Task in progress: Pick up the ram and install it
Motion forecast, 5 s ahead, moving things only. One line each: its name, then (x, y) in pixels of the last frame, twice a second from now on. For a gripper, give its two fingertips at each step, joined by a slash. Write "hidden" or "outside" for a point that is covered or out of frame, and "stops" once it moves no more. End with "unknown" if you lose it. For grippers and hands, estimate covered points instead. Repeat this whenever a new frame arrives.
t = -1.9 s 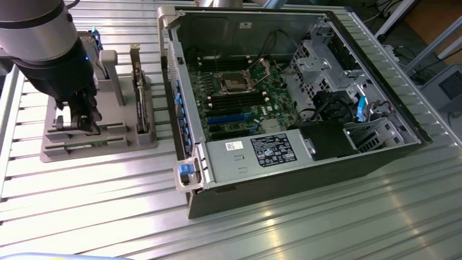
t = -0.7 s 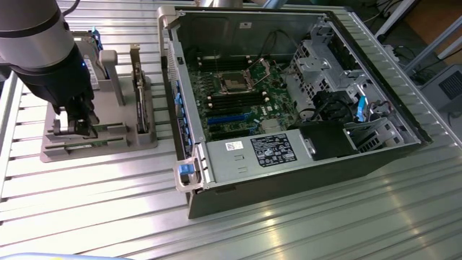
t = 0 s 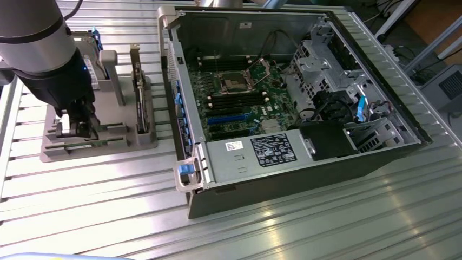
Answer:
gripper: (92, 152)/(86, 162) (92, 153)/(87, 163) (93, 154)/(87, 164) (94, 155)/(88, 165) (93, 157)/(87, 167) (93, 160)/(87, 170) (90, 162)/(84, 172) (91, 163)/(85, 173) (89, 167)/(88, 169) stops

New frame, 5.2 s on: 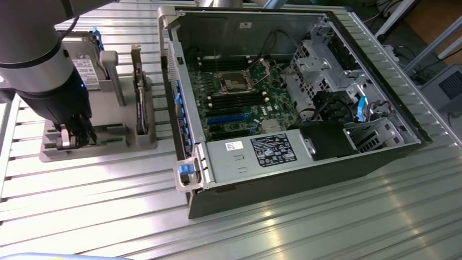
green RAM stick: (84, 145) (83, 143) (82, 141) (81, 139) (80, 137) (79, 136) (79, 136) (78, 135) (77, 133) (76, 132) (75, 130)
gripper: (88, 167)/(88, 168) (86, 164)/(86, 165) (85, 162)/(85, 163) (84, 160)/(83, 161) (83, 159)/(82, 160) (82, 158)/(82, 159) (82, 157)/(81, 158) (81, 156)/(80, 157) (80, 155)/(80, 156) stops

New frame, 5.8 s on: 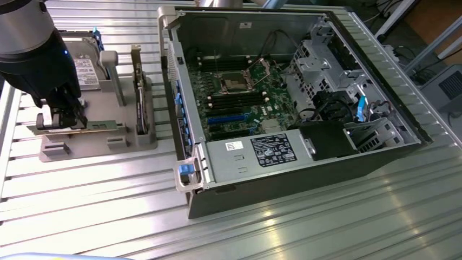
green RAM stick: (74, 128) (72, 126) (71, 125) (69, 123) (68, 121) (68, 121) (67, 120) (67, 119) (66, 118) stops
gripper: (76, 149)/(76, 150) (75, 147)/(75, 148) (74, 146)/(74, 147) (73, 144)/(72, 145) (72, 142)/(71, 143) (71, 141)/(70, 142) (70, 140)/(70, 141) (70, 140)/(69, 140) (70, 139)/(69, 140) stops

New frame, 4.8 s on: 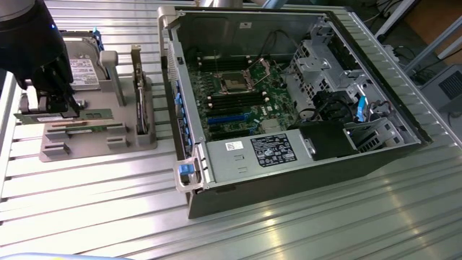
green RAM stick: (65, 116) (64, 115) (63, 114) (62, 113) (61, 112) (60, 111) (59, 111) (58, 110) (57, 109) stops
gripper: (68, 137)/(67, 138) (67, 135)/(66, 136) (65, 134)/(65, 135) (64, 132)/(64, 133) (63, 132)/(63, 133) (62, 131)/(61, 132) (61, 130)/(60, 131) (59, 129)/(59, 130) (58, 128)/(57, 129) stops

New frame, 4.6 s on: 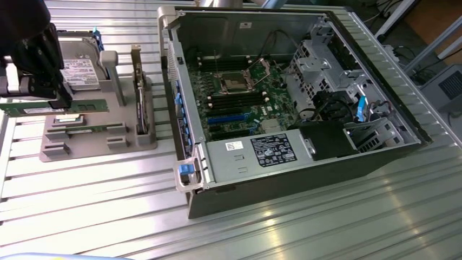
green RAM stick: (55, 108) (54, 107) (53, 105) (52, 104) (50, 102) (48, 100) (46, 94) (43, 88) (41, 83) (39, 77) (35, 71)
gripper: (56, 127)/(56, 128) (55, 126)/(54, 126) (53, 124)/(53, 125) (52, 123)/(51, 124) (50, 121)/(49, 122) (47, 118)/(46, 119) (45, 115)/(44, 116) (46, 111)/(45, 112) (47, 103)/(47, 104) (45, 100)/(44, 101) (41, 95)/(40, 95)

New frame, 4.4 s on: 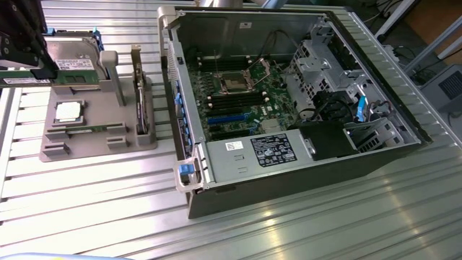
green RAM stick: (40, 78) (36, 72) (32, 67) (29, 61) (28, 58) (28, 55) (38, 54) (42, 54) (45, 54) (49, 53) (53, 53)
gripper: (45, 101)/(44, 101) (42, 95)/(41, 96) (38, 90)/(38, 91) (35, 85)/(34, 86) (31, 80)/(30, 81) (32, 79)/(32, 80) (38, 79)/(37, 80) (43, 79)/(42, 80) (47, 80)/(46, 80) (49, 80)/(48, 81) (52, 80)/(51, 81)

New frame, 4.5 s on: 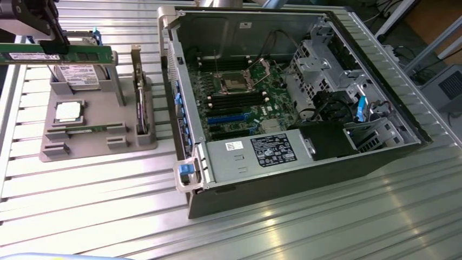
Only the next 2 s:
green RAM stick: (49, 53) (53, 53) (56, 53) (59, 53) (63, 53)
gripper: (49, 80)/(48, 81) (52, 80)/(51, 81) (54, 80)/(53, 81) (57, 80)/(56, 81) (59, 80)/(58, 81)

